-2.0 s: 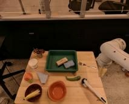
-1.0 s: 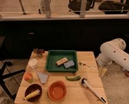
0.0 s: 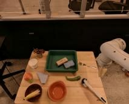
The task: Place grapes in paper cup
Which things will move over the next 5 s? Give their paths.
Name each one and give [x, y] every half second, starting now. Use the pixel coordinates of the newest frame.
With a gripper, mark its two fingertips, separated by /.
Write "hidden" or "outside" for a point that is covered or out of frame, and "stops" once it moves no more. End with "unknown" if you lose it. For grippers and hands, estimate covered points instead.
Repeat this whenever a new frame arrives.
robot's right gripper: [100, 76]/[96, 61] [100, 76]/[96, 61] [96, 74]/[92, 60] [87, 68]/[83, 55] [79, 65]/[76, 52] [77, 64]/[75, 51] [77, 64]/[75, 51] [69, 62]/[67, 49] [63, 59]/[61, 47] [58, 58]/[54, 46] [55, 58]/[51, 46]

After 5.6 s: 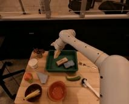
robot's right gripper: [55, 57]/[51, 46] [49, 55]/[45, 44] [46, 53]/[42, 42] [42, 53]/[40, 42] [41, 53]/[38, 43] [41, 54]/[38, 44] [43, 55]/[39, 45] [44, 55]/[41, 46] [45, 55]/[41, 46] [44, 56]/[41, 46] [43, 54]/[41, 48]

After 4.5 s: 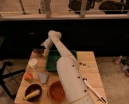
bunch of dark red grapes: [39, 51] [39, 51] [39, 51] [38, 51] [38, 50] [36, 49] [34, 48] [32, 47] [31, 48] [30, 51] [29, 55]
robot's right gripper: [44, 56]/[41, 46] [43, 54]/[41, 48] [43, 51]/[42, 50] [42, 50]/[41, 49] [38, 46]/[38, 45] [37, 46]/[37, 45] [35, 44]/[34, 43] [32, 43]/[32, 42] [31, 44]/[30, 43] [30, 47]/[29, 46] [28, 50]/[28, 50]

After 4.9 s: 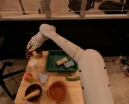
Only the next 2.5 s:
bunch of dark red grapes: [29, 54] [29, 57] [30, 59] [32, 60] stops
robot's right gripper: [29, 50]/[28, 49] [28, 53]/[27, 52] [30, 55]/[29, 54] [31, 55]/[31, 54] [32, 56]/[32, 55] [32, 56]/[31, 55]

